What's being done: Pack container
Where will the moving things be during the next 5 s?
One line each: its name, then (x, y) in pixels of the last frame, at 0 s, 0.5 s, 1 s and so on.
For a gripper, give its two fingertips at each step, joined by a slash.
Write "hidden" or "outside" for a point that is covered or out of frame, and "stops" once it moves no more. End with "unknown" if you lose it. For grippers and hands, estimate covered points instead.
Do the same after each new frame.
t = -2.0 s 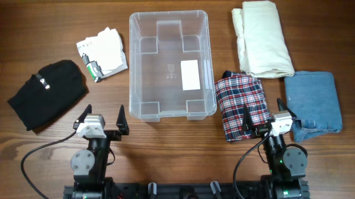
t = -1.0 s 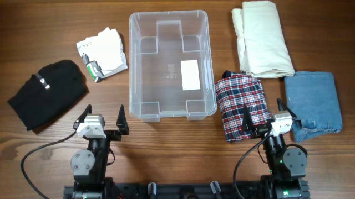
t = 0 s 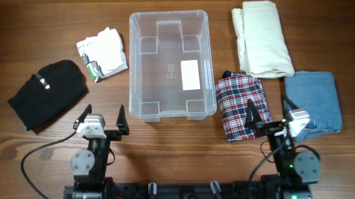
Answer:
folded cream cloth: (262, 40) (262, 40) (262, 40) (262, 40) (262, 40) (262, 40) (262, 40) (262, 40) (262, 40) (266, 38) (284, 26)
robot's right gripper: (251, 98)/(282, 93) (259, 60)/(293, 59) (291, 21)/(325, 23) (295, 22)/(327, 21) (290, 38)/(316, 40) (281, 51)/(301, 56) (270, 53)/(289, 56) (267, 55)/(283, 56) (275, 54)/(276, 54) (279, 46)/(280, 47) (293, 18)/(295, 19)

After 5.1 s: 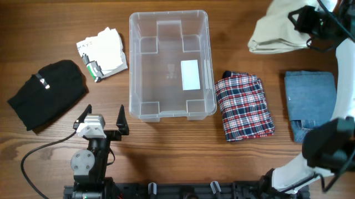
folded cream cloth: (287, 23) (221, 23) (175, 44) (171, 52) (167, 59) (168, 68) (171, 72) stops
robot's right gripper: (290, 14)/(291, 14) (224, 9)/(226, 8) (175, 39)/(176, 38) (169, 45)/(171, 44) (165, 50)/(167, 50) (159, 67)/(169, 65) (172, 71)/(181, 68) (197, 60)/(201, 59) (259, 55)/(259, 55) (272, 63)/(272, 63) (299, 63)/(299, 63)

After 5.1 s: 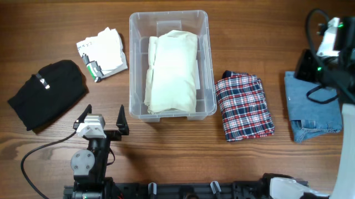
folded blue jeans: (313, 104) (313, 104) (313, 104) (313, 104) (313, 104) (313, 104) (313, 104) (313, 104) (313, 104) (313, 103) (308, 77)
robot's right gripper: (305, 64)/(305, 64) (303, 72)/(303, 72) (271, 84)/(290, 91) (260, 93)/(280, 96) (258, 92)/(275, 94) (301, 88)/(322, 105) (331, 109)/(342, 137) (321, 115)/(329, 141) (315, 114)/(319, 132) (316, 119)/(317, 122) (334, 94)/(336, 97)

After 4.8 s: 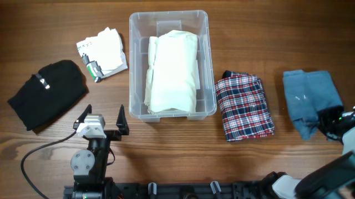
folded blue jeans: (312, 102) (303, 41) (235, 23) (196, 27) (171, 32) (167, 36) (168, 42) (170, 44) (170, 45) stops
robot's right gripper: (321, 113)/(322, 117) (327, 52)/(329, 54) (229, 25)/(233, 25) (190, 35)/(193, 35) (182, 31)/(185, 30) (180, 35)/(183, 34) (179, 41)/(185, 39) (177, 36)/(190, 32) (176, 16)/(186, 12) (179, 27)/(179, 27) (180, 42)/(180, 42)

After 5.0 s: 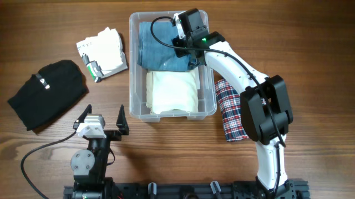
robot's right gripper: (180, 42)/(180, 42) (181, 42)/(183, 41) (201, 79)/(201, 79) (203, 88)/(203, 88) (197, 105)/(198, 105) (195, 111)/(195, 111) (193, 111)/(193, 111) (224, 75)/(224, 75) (271, 74)/(278, 76) (254, 87)/(279, 94) (248, 97)/(271, 100)

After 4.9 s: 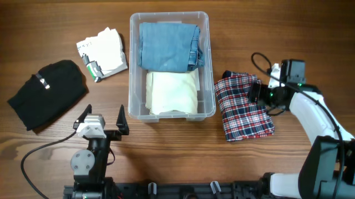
folded plaid cloth: (244, 107) (244, 107) (244, 107) (243, 108) (241, 107) (248, 92) (252, 61) (196, 59) (163, 67) (167, 73) (169, 79)
robot's right gripper: (249, 96)/(272, 100) (248, 98)/(260, 98) (252, 98)/(253, 98) (251, 100)/(252, 100) (248, 96)/(249, 96) (254, 80)/(255, 80) (260, 51)/(261, 51) (204, 51)/(205, 51) (171, 55)/(172, 56) (176, 66)/(177, 67) (173, 67)/(174, 68)

